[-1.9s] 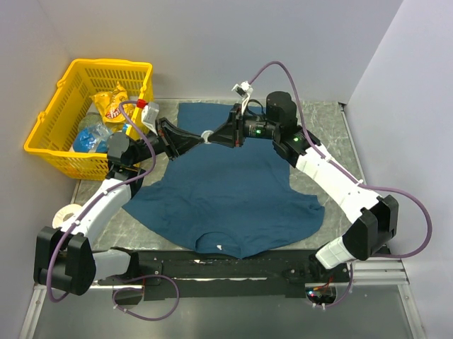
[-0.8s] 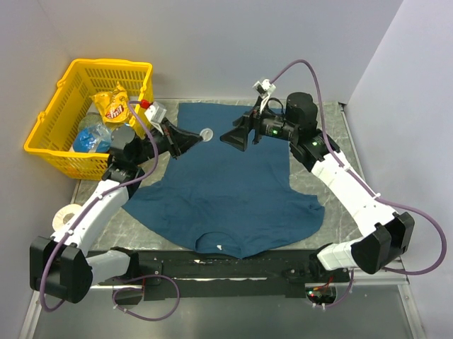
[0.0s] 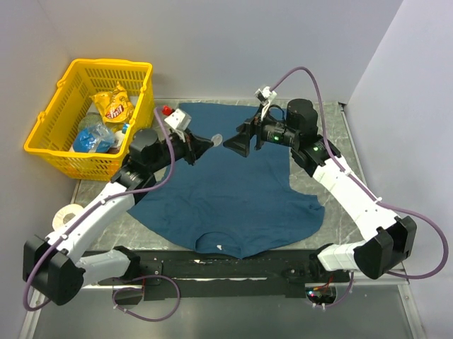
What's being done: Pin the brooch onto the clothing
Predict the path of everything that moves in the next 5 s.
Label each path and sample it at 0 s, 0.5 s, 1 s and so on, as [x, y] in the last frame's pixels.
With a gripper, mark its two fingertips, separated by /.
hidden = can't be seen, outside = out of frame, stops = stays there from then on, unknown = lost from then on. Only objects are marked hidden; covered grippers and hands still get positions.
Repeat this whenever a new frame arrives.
small round brooch: [217, 140] [217, 142] [217, 143] [219, 138] [227, 127] [221, 124] [215, 121] [209, 122] [208, 122] [207, 123] [205, 119]
robot's left gripper: [212, 142]/[212, 142] [210, 145]/[210, 145] [212, 145]/[212, 145] [211, 144]/[211, 144] [192, 122]/[208, 134] [198, 101]/[210, 105] [200, 112]/[209, 109] [195, 117]/[202, 115] [199, 119]/[201, 118] [202, 121]/[204, 120] [206, 121]/[206, 121]
robot's right gripper: [224, 142]/[237, 128] [226, 144]/[231, 132] [219, 146]/[221, 140] [217, 144]/[217, 144] [230, 130]/[230, 130] [232, 119]/[232, 119] [222, 118]/[222, 118] [213, 122]/[213, 122] [212, 123]/[212, 123] stops

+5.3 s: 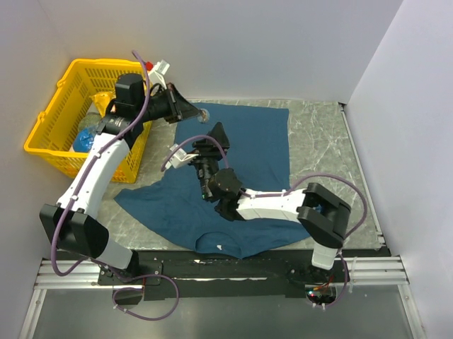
small round brooch: [203, 115] [191, 105] [194, 123] [197, 136] [201, 146] [204, 150] [203, 150] [202, 149] [202, 148] hidden hidden
robot's left gripper: [201, 112]/[201, 112] [189, 102]/[189, 102] [192, 118]/[192, 118] [195, 136]/[195, 136] [201, 144]/[201, 144] [203, 146]/[203, 146] [203, 145]/[203, 145] [198, 134]/[204, 147] [166, 119]/[187, 127] [164, 140]/[185, 141] [164, 164]/[176, 161]
robot's right gripper: [210, 131]/[218, 122] [208, 147]/[226, 125] [222, 152]/[233, 127] [223, 164]/[222, 140] [215, 149]/[217, 136] [209, 144]/[211, 137] [204, 147]/[204, 147] [203, 146]/[203, 146] [205, 147]/[205, 147] [200, 153]/[200, 153] [193, 169]/[193, 169]

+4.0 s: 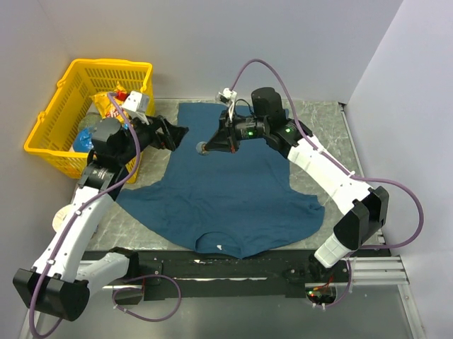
robot's left gripper: [165, 120]/[187, 127] [164, 142]/[184, 143] [164, 166]/[175, 163] [164, 186]/[164, 186] [161, 198]/[161, 198] [161, 196]/[161, 196] [159, 198]/[159, 198] [162, 189]/[162, 189] [164, 193]/[164, 193] stops
robot's right gripper: [205, 147]/[205, 147] [200, 155]/[200, 155] [192, 170]/[192, 170] [184, 186]/[184, 186] [178, 188]/[178, 188] [183, 196]/[183, 196] [185, 198]/[185, 198] [184, 196]/[184, 196] [185, 196]/[185, 196] [187, 199]/[187, 199] [195, 199]/[195, 199]

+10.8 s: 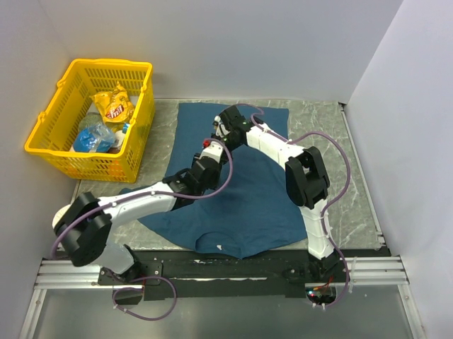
robot's left gripper: [202, 171]/[213, 174] [201, 171]/[207, 173] [202, 172]/[202, 172] [191, 167]/[191, 167] [183, 160]/[183, 160] [184, 169]/[184, 169] [185, 185]/[185, 185] [184, 193]/[184, 193] [185, 197]/[185, 197] [189, 197]/[189, 197] [200, 196]/[200, 196]
robot's right gripper: [207, 169]/[207, 169] [206, 170]/[206, 170] [204, 169]/[204, 169] [206, 159]/[217, 165] [210, 150]/[222, 155] [213, 155]/[226, 157] [221, 160]/[239, 162] [237, 160]/[254, 165] [241, 161]/[258, 167] [244, 163]/[261, 169] [244, 165]/[262, 171]

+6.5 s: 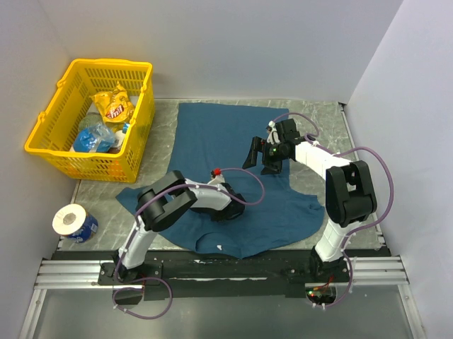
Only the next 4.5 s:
robot's left gripper: [181, 198]/[181, 198] [189, 198]/[189, 198] [192, 198]/[193, 199] [203, 193]/[203, 193] [200, 193]/[200, 193] [197, 191]/[197, 191] [196, 193]/[196, 193] [201, 194]/[201, 194] [204, 196]/[204, 196] [208, 191]/[208, 191]
robot's right gripper: [244, 167]/[261, 173] [244, 168]/[261, 173] [244, 169]/[261, 175] [244, 171]/[260, 177] [232, 181]/[249, 184] [217, 183]/[230, 183] [214, 186]/[224, 186] [229, 181]/[239, 183] stops

